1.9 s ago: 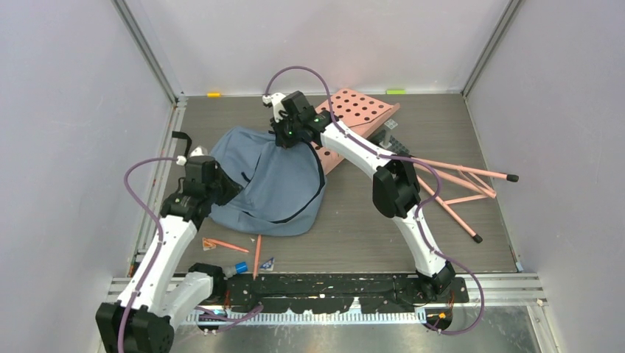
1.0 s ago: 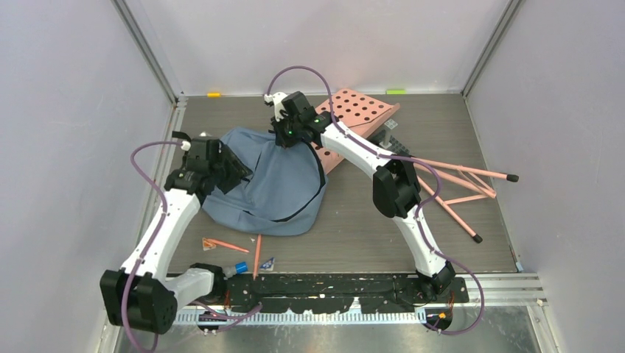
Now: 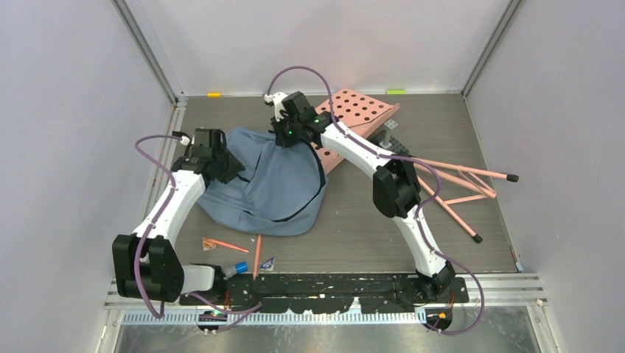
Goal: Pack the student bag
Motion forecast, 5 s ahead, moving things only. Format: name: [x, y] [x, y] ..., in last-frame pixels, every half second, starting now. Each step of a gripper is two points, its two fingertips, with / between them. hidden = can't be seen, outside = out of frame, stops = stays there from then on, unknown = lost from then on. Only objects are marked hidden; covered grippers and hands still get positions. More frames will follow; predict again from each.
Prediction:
robot's left gripper: [237, 173]/[243, 168] [240, 179]/[241, 179] [237, 195]/[237, 195] [233, 203]/[233, 202] [232, 210]/[233, 210] [230, 216]/[236, 211] [213, 193]/[237, 181] [212, 198]/[238, 186] [211, 200]/[237, 187] [214, 196]/[240, 184] [233, 185]/[260, 180]
robot's right gripper: [278, 143]/[278, 143] [278, 143]/[278, 143] [279, 144]/[279, 144] [279, 144]/[279, 144] [279, 143]/[279, 143] [272, 138]/[282, 134] [270, 122]/[291, 124] [255, 155]/[277, 156] [255, 163]/[274, 163] [263, 168]/[270, 168] [273, 169]/[275, 169]

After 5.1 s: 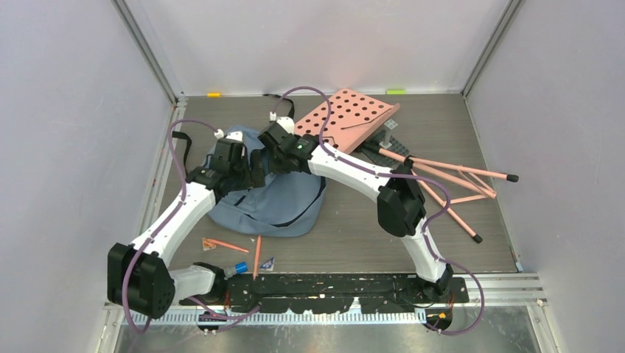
small blue-grey triangular item: [267, 264] [267, 264] [267, 264] [267, 264] [267, 264] hidden hidden hidden [270, 245] [271, 217] hidden
robot's left gripper: [234, 183]/[261, 179] [235, 176]/[238, 175] [222, 167]/[223, 167] [230, 167]/[234, 167] [218, 173]/[244, 165] [215, 200]/[243, 190] [215, 205]/[243, 198] [211, 203]/[240, 196] stops
robot's right gripper: [274, 169]/[276, 169] [276, 169]/[277, 169] [279, 165]/[281, 165] [272, 167]/[284, 164] [268, 194]/[280, 180] [257, 260]/[262, 240] [267, 268]/[270, 249] [267, 263]/[269, 251] [273, 257]/[276, 246] [277, 230]/[282, 218] [265, 180]/[272, 170]

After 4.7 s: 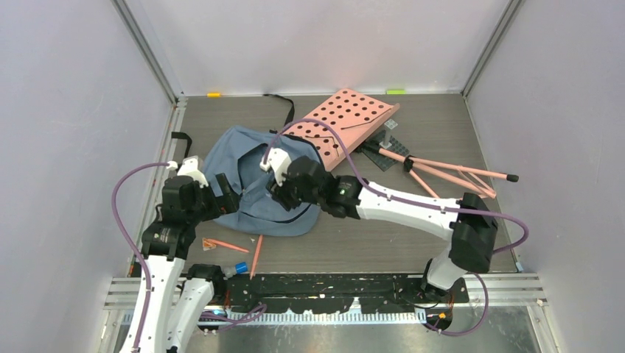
small blue-grey triangular item: [271, 190] hidden hidden hidden hidden [264, 171] stops
orange pencil: [228, 245] [228, 245] [228, 245] [228, 245] [228, 245] [228, 245] [228, 245] [227, 246] [222, 215] [229, 174] [257, 151]
robot's left gripper: [210, 203]/[239, 196] [197, 205]/[226, 195] [194, 206]/[223, 194] [199, 216]/[226, 200] [211, 240]/[228, 221] [214, 249]/[224, 235] [221, 249]/[227, 240] [223, 246]/[225, 243] [210, 219]/[212, 216] [225, 164]/[228, 163] [260, 137]/[263, 138]
robot's right gripper: [274, 198]/[281, 188] [259, 169]/[266, 160] [260, 167]/[267, 158] [258, 169]/[270, 152] [261, 154]/[276, 136] [267, 143]/[285, 125] [267, 143]/[285, 126] [268, 145]/[286, 128] [269, 146]/[287, 130] [273, 144]/[292, 128] [286, 139]/[306, 124]

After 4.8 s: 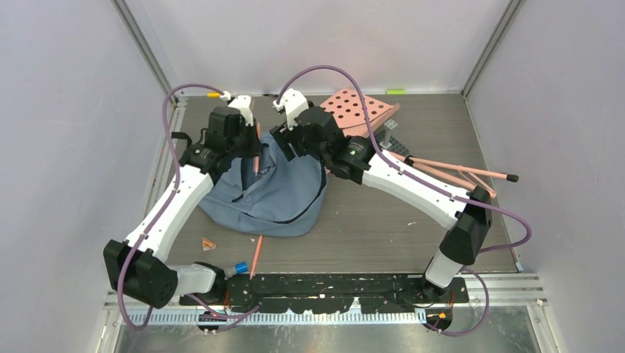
orange pencil: [257, 148] [256, 158] [256, 166] stops
orange pencil: [256, 256] [256, 256] [256, 256] [256, 256] [256, 256] [256, 256] [256, 256] [256, 256] [255, 256] [253, 251] [255, 231]
robot's left gripper: [256, 143]/[259, 144] [263, 147]/[266, 148] [255, 159]/[261, 162] [251, 152]/[269, 159] [248, 180]/[268, 184] [245, 230]/[263, 228] [251, 247]/[263, 245] [251, 248]/[259, 248] [254, 251]/[258, 251] [252, 246]/[255, 245] [257, 227]/[260, 227]
robot's right gripper: [283, 141]/[303, 125] [291, 138]/[312, 125] [292, 136]/[314, 123] [294, 135]/[317, 123] [302, 136]/[325, 125] [309, 133]/[332, 124] [315, 129]/[339, 122] [320, 127]/[344, 122] [327, 124]/[352, 121] [331, 122]/[355, 120] [339, 123]/[365, 121]

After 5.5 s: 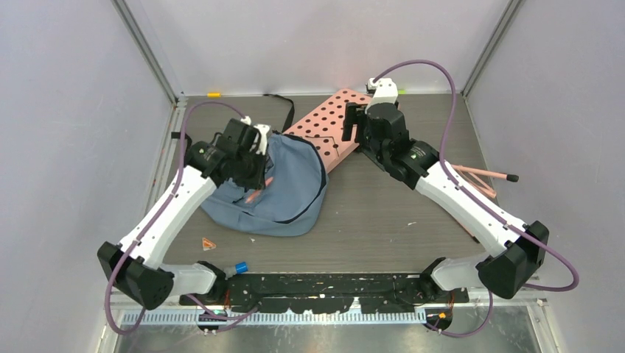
orange pencil: [259, 190] [258, 181] [258, 171] [258, 165] [256, 169] [252, 174] hidden hidden hidden hidden hidden
robot's left gripper: [261, 185]/[264, 185] [260, 151]/[262, 152] [254, 160]/[256, 161] [256, 151]/[258, 151] [254, 153]/[260, 154] [244, 158]/[260, 158] [229, 230]/[252, 221] [228, 264]/[252, 251] [225, 259]/[249, 238] [230, 267]/[257, 250] [215, 206]/[244, 192]
robot's right gripper: [345, 123]/[372, 121] [350, 123]/[377, 122] [352, 123]/[379, 122] [353, 123]/[379, 122] [356, 125]/[382, 124] [356, 126]/[382, 125] [361, 134]/[387, 134] [365, 137]/[391, 137] [364, 143]/[390, 144] [365, 144]/[391, 146] [288, 193]/[302, 177]

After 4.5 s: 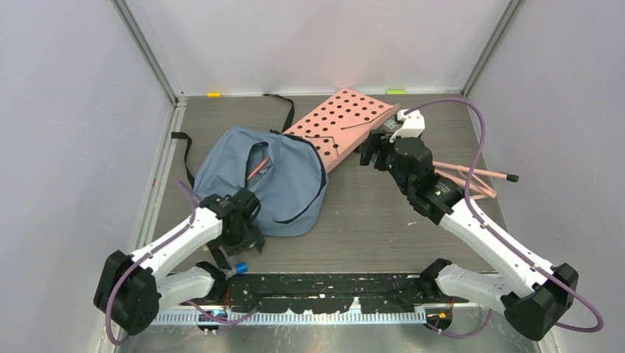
small blue-capped bottle: [234, 270] [234, 270] [234, 270] [234, 270] hidden [245, 249] [268, 183] hidden hidden hidden [263, 174]
robot's left gripper: [230, 266]/[257, 250] [210, 203]/[239, 190] [190, 182]/[221, 171] [173, 185]/[204, 171] [182, 178]/[212, 166] [180, 178]/[211, 166] [191, 188]/[220, 176] [209, 190]/[238, 189] [211, 192]/[239, 199] [218, 192]/[243, 200] [228, 194]/[245, 201]
robot's right gripper: [362, 145]/[388, 145] [282, 201]/[294, 184] [246, 259]/[249, 239] [243, 277]/[244, 257] [237, 268]/[237, 260] [245, 262]/[246, 253] [273, 189]/[279, 182] [279, 168]/[285, 163] [271, 165]/[278, 160] [267, 168]/[273, 163] [257, 166]/[267, 158]

